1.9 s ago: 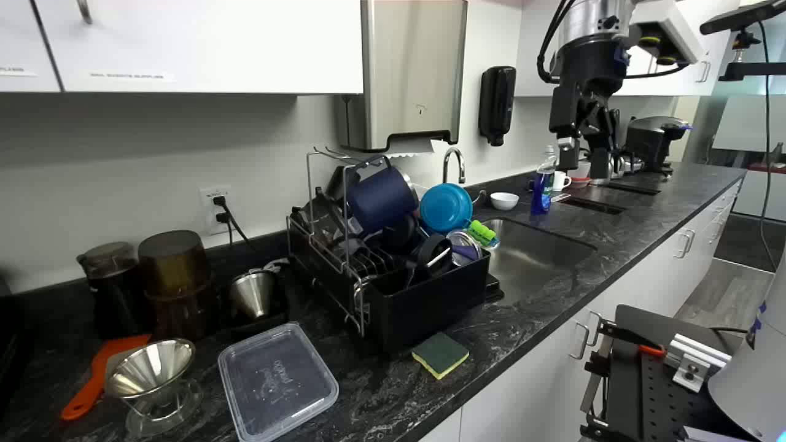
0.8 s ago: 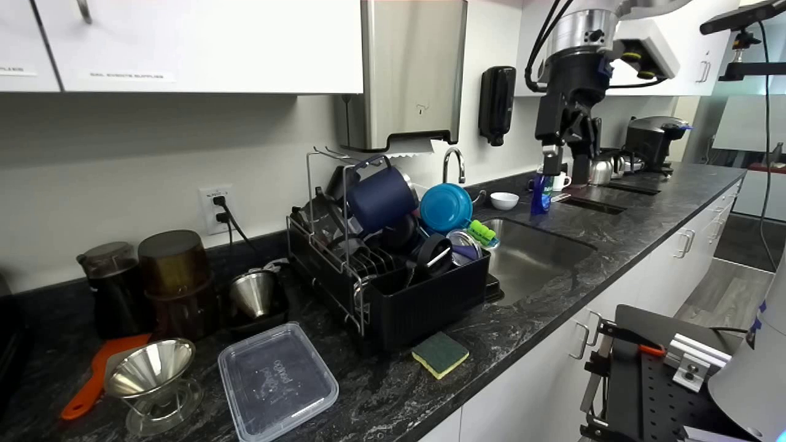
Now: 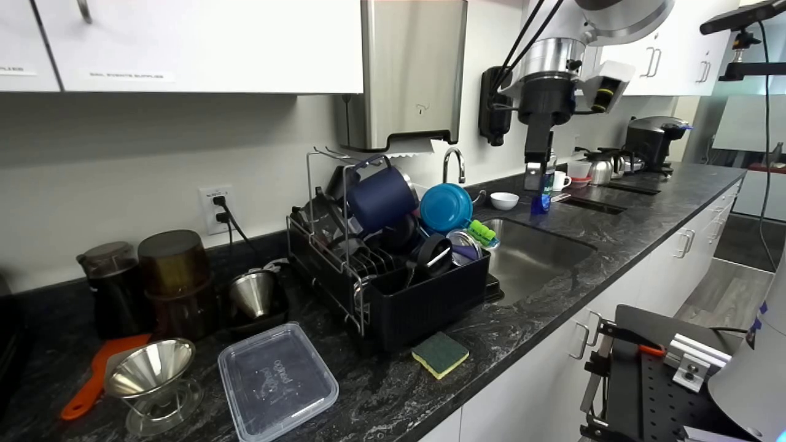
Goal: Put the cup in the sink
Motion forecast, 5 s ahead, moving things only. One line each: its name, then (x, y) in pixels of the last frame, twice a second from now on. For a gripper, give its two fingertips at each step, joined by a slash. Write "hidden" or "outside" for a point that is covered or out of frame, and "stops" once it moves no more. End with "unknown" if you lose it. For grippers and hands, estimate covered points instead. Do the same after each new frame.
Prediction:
gripper: (532, 195)/(531, 191) (514, 173)/(518, 163) (515, 174)/(519, 166) (501, 174)/(515, 169) (477, 191)/(488, 193) (446, 182)/(458, 184) (441, 174)/(461, 170) (455, 170)/(480, 159) (454, 170)/(480, 160) (443, 160)/(480, 148) (439, 165)/(477, 160)

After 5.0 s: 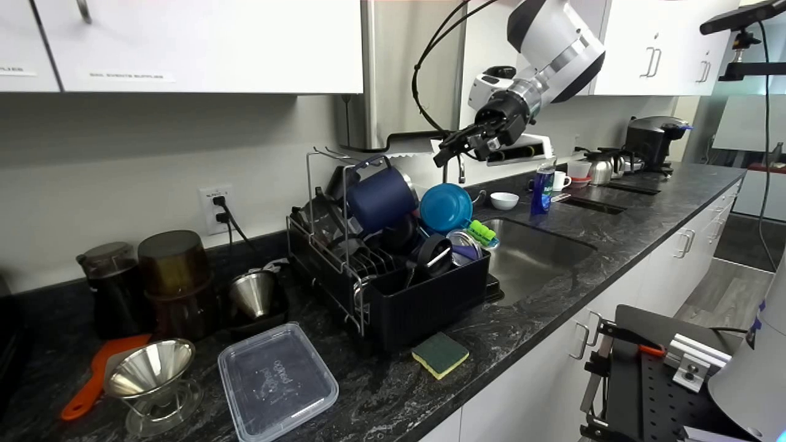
gripper: (439, 165)/(477, 160) (429, 168)/(465, 169) (425, 173)/(454, 177) (422, 177)/(448, 182) (419, 184)/(445, 188) (414, 197)/(442, 203) (402, 188)/(430, 196) (398, 187)/(425, 196) (395, 190)/(422, 199) stops

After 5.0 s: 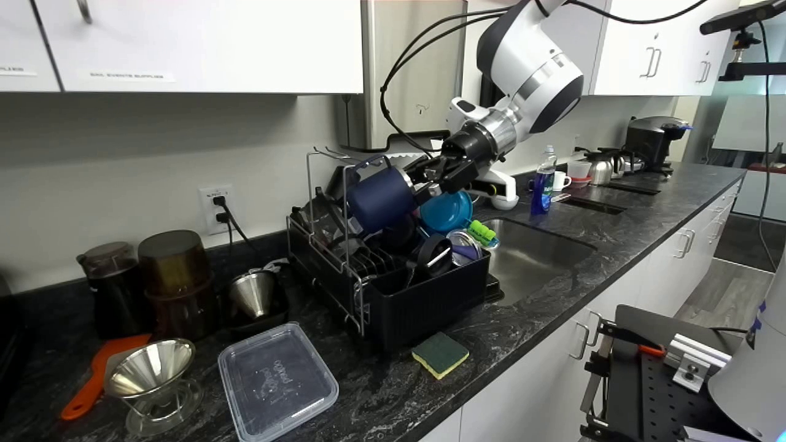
navy blue mug: (382, 198) (379, 196) (377, 195) (378, 194) (380, 188) (391, 187) (413, 165) (428, 155) (442, 153) (455, 150) (475, 152)
gripper: (393, 194)/(418, 203) (393, 201)/(404, 205) (397, 202)/(399, 203) (397, 202)/(399, 203) (401, 195)/(403, 195) (413, 188)/(416, 188) (435, 168)/(438, 168) (443, 143)/(445, 142) (452, 139)/(453, 139) (462, 147)/(463, 146) (481, 150)/(481, 150)

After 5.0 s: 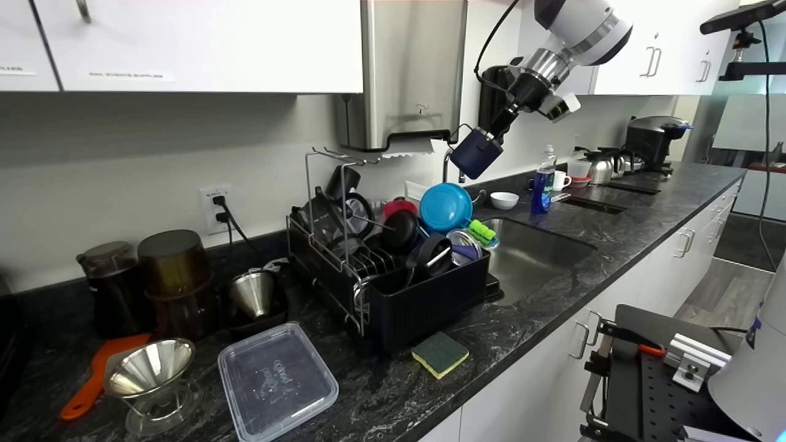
navy blue mug: (475, 152) (496, 167) (507, 178) (515, 184) (517, 185) (520, 191) (528, 203) (535, 215) (536, 217) (542, 228) (544, 243)
gripper: (481, 150)/(481, 150) (501, 165)/(500, 164) (511, 175)/(511, 175) (518, 182)/(517, 182) (518, 181)/(517, 182) (520, 191)/(519, 191) (523, 200)/(522, 200) (533, 213)/(531, 214) (529, 215)/(527, 216) (532, 222)/(530, 223) (541, 245)/(539, 245)

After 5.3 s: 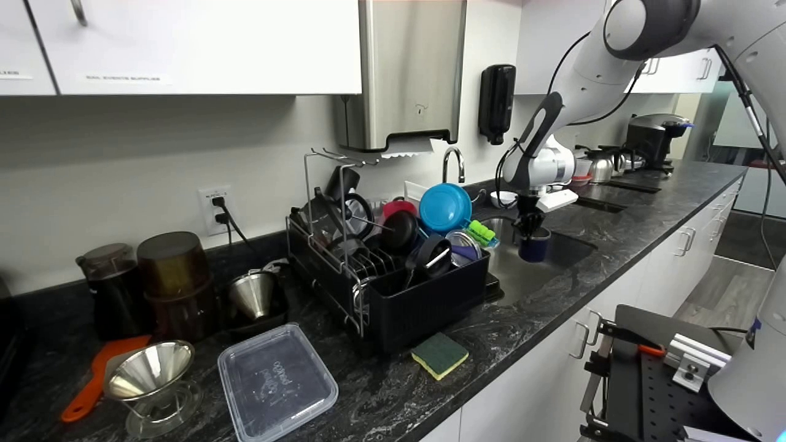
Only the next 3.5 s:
navy blue mug: (534, 244) (532, 252) (535, 259) (539, 264) stops
gripper: (527, 244)/(525, 245) (523, 252)/(521, 253) (528, 259)/(526, 260) (531, 263)/(530, 264) (535, 256)/(528, 259) (546, 227)/(530, 235) (588, 204)/(571, 213) (606, 200)/(594, 211)

